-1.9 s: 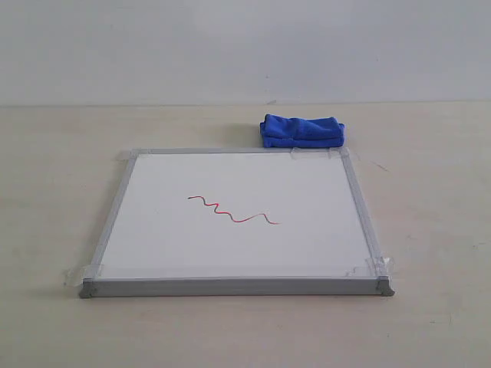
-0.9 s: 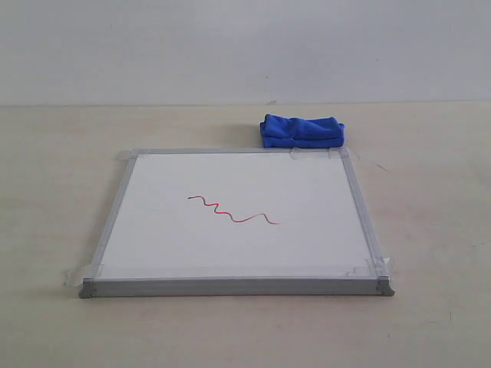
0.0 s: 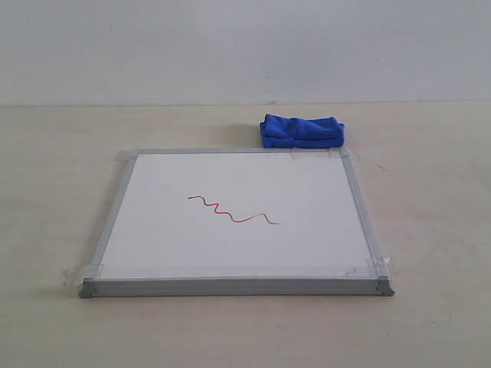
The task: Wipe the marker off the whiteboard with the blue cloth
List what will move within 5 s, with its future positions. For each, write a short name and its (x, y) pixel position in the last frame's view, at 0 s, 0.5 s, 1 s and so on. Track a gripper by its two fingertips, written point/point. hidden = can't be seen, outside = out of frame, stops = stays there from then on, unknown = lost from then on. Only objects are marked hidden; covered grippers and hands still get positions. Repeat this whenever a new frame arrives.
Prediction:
blue cloth: (302, 132) (302, 132) (302, 132) (302, 132) (302, 132) (302, 132) (302, 132) (303, 133) (286, 133) (241, 133) (226, 152)
robot's right gripper: outside outside (389, 110)/(389, 110) (302, 83)/(324, 75) (257, 79)/(293, 78) (264, 103)/(298, 102) (279, 123)/(311, 125) (291, 135)/(314, 136) (303, 122)/(305, 121) (250, 116)/(252, 116) (185, 185)/(186, 184)

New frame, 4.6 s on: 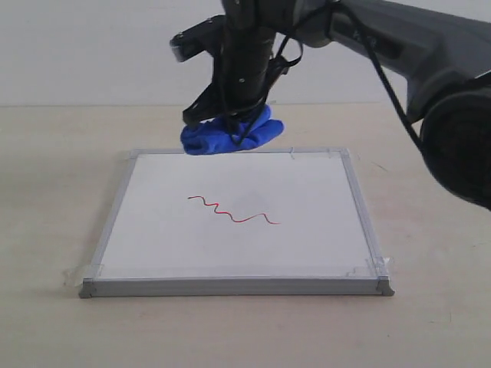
blue cloth: (232, 133) (224, 156) (217, 180) (182, 196) (214, 180) (218, 186) (203, 212) (196, 225) (238, 207) (256, 208) (279, 212)
robot's right gripper: (230, 125)/(231, 124) (188, 201)/(190, 200) (214, 188)/(216, 188) (168, 202)/(169, 201) (228, 176)/(229, 176) (191, 203)/(192, 202) (239, 197)/(240, 197) (208, 226)/(210, 225) (253, 211)/(254, 210) (227, 234)/(228, 233) (260, 232)/(261, 231)

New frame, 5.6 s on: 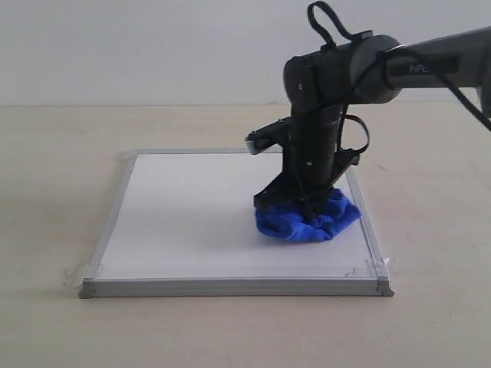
blue cloth: (306, 216) (295, 196) (248, 209) (317, 184) (396, 169) (396, 188) (393, 196) (393, 200) (385, 194) stops
robot's right gripper: (295, 225)/(296, 224) (291, 193)/(293, 193) (221, 216)/(222, 216) (313, 191)/(314, 190) (396, 155)/(396, 154) (389, 176)/(389, 175) (385, 193)/(385, 192) (381, 205)/(376, 168) (381, 153)/(386, 116) (377, 155)/(388, 134) (337, 179)/(337, 179)

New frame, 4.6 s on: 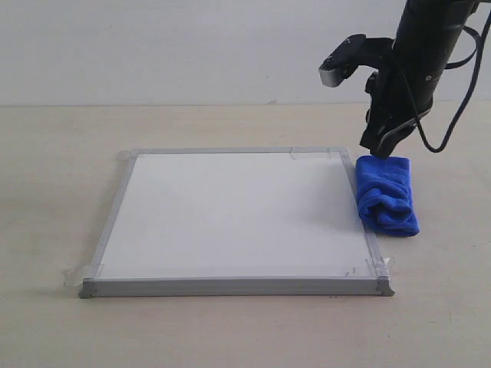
robot's right gripper: (374, 154)/(378, 148) (340, 187)/(340, 187) (373, 192)/(373, 192) (384, 218)/(384, 218) (396, 215)/(396, 214) (411, 212)/(411, 212) (454, 104)/(454, 104) outside outside outside outside

